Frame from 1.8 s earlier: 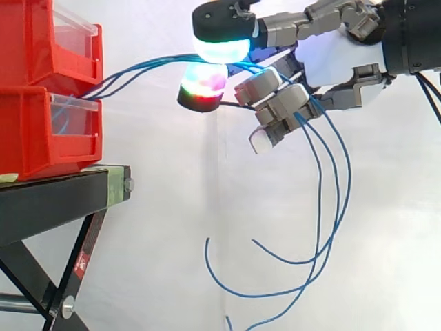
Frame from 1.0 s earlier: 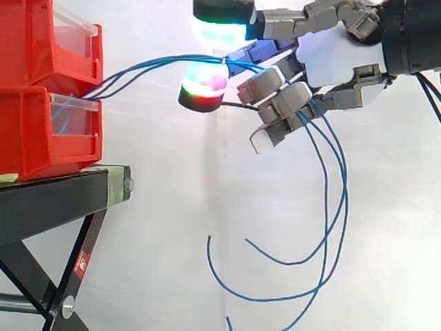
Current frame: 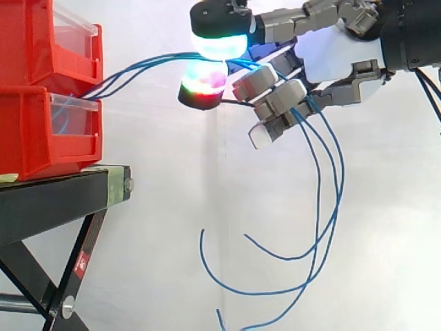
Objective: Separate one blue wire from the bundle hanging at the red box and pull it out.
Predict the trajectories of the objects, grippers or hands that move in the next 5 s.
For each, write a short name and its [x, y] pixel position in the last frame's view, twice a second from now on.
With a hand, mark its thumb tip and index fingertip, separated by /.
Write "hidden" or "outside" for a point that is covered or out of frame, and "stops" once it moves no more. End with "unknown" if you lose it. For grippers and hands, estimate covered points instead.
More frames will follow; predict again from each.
blue wire: [277, 86] [278, 88] [281, 87] [281, 88] [280, 89] [283, 88] [283, 88] [280, 91] stops
blue wire: [327, 124] [330, 126] [327, 128] [326, 129] [326, 129] [327, 128] [329, 128] [327, 129] [326, 132] stops
blue wire: [309, 139] [311, 141] [317, 140] [316, 141] [315, 141] [320, 140] [321, 140] [312, 144] [313, 146] stops
five-fingered robot hand: [212, 49]/[205, 73] [215, 48]/[208, 76] [214, 48]/[208, 76] [214, 46]/[209, 77] [214, 43]/[210, 78] [214, 47]/[211, 78] [214, 50]/[212, 78] [214, 50]/[212, 78] [216, 52]/[212, 80] [217, 55]/[213, 81] [218, 57]/[214, 82]

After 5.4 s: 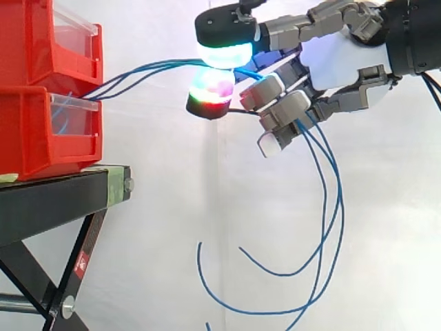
five-fingered robot hand: [218, 58]/[214, 81] [217, 52]/[213, 81] [216, 50]/[213, 81] [217, 54]/[213, 81] [219, 55]/[213, 81] [218, 51]/[213, 81] [215, 51]/[213, 81] [215, 52]/[211, 79] [215, 52]/[210, 78] [216, 52]/[209, 77] [216, 49]/[208, 75]

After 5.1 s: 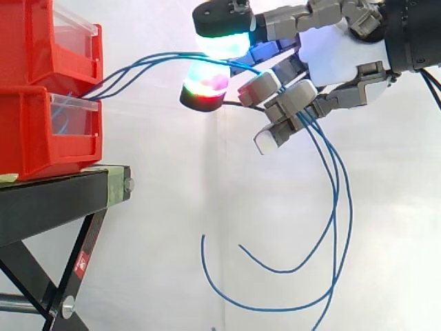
blue wire: [279, 89] [277, 89] [275, 88] [274, 88] [277, 97] [274, 97] [213, 153] [171, 189] stops
blue wire: [322, 130] [318, 130] [315, 130] [311, 130] [314, 128] [308, 129] [307, 128] [307, 127] [307, 127] [312, 123] [325, 115]
blue wire: [315, 140] [312, 141] [308, 141] [305, 142] [306, 141] [308, 139] [312, 139] [315, 139] [315, 138] [320, 134] [334, 125]
five-fingered robot hand: [216, 48]/[208, 74] [217, 48]/[209, 73] [218, 48]/[211, 72] [220, 48]/[212, 70] [232, 74]/[210, 70] [221, 39]/[212, 70] [221, 43]/[213, 70] stops

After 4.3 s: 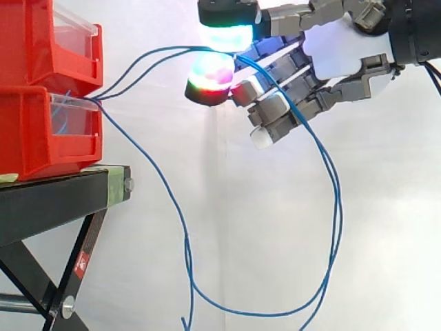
blue wire: [307, 126] [320, 118] [334, 111] [338, 107] [338, 106] [327, 114] [316, 122] stops
blue wire: [315, 138] [329, 129] [342, 120] [355, 113] [363, 109] [357, 112] [351, 115] [354, 113] [356, 113] [353, 113] [348, 113]
five-fingered robot hand: [220, 39]/[213, 70] [220, 41]/[214, 70] [221, 44]/[214, 71] [222, 45]/[215, 71] [223, 47]/[215, 72] [227, 56]/[215, 72] [231, 64]/[214, 72] [225, 44]/[214, 71] [221, 38]/[214, 70] stops

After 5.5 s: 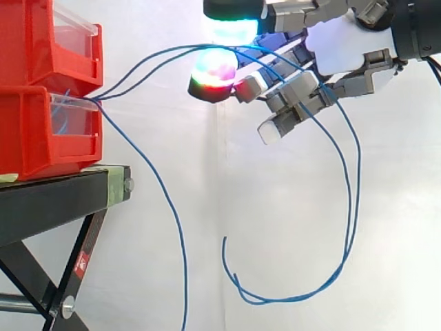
blue wire: [314, 119] [315, 120] [315, 120] [311, 124] [299, 132] [304, 125] [307, 121] stops
blue wire: [344, 113] [345, 113] [347, 113] [327, 122] [314, 129] [321, 126] [320, 129] [318, 130] stops
five-fingered robot hand: [225, 33]/[216, 66] [223, 37]/[216, 66] [223, 40]/[216, 67] [224, 44]/[216, 68] [226, 47]/[215, 67] [229, 48]/[214, 65] [226, 34]/[215, 65] [223, 30]/[216, 66] [223, 34]/[216, 66] stops

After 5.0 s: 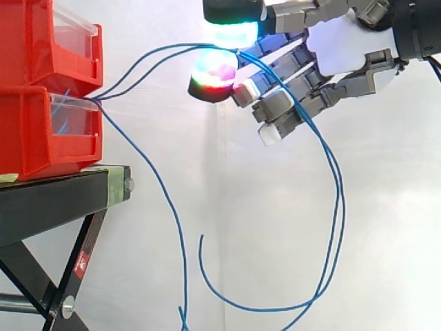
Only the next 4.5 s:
blue wire: [316, 132] [316, 132] [316, 132] [314, 134] [300, 142] [291, 147] [300, 146] [306, 141] stops
five-fingered robot hand: [225, 37]/[216, 66] [225, 37]/[216, 66] [225, 37]/[216, 66] [225, 42]/[216, 67] [228, 48]/[216, 69] [236, 65]/[218, 71] [236, 65]/[218, 71] [232, 54]/[218, 71] [227, 42]/[218, 70] [227, 45]/[218, 70]

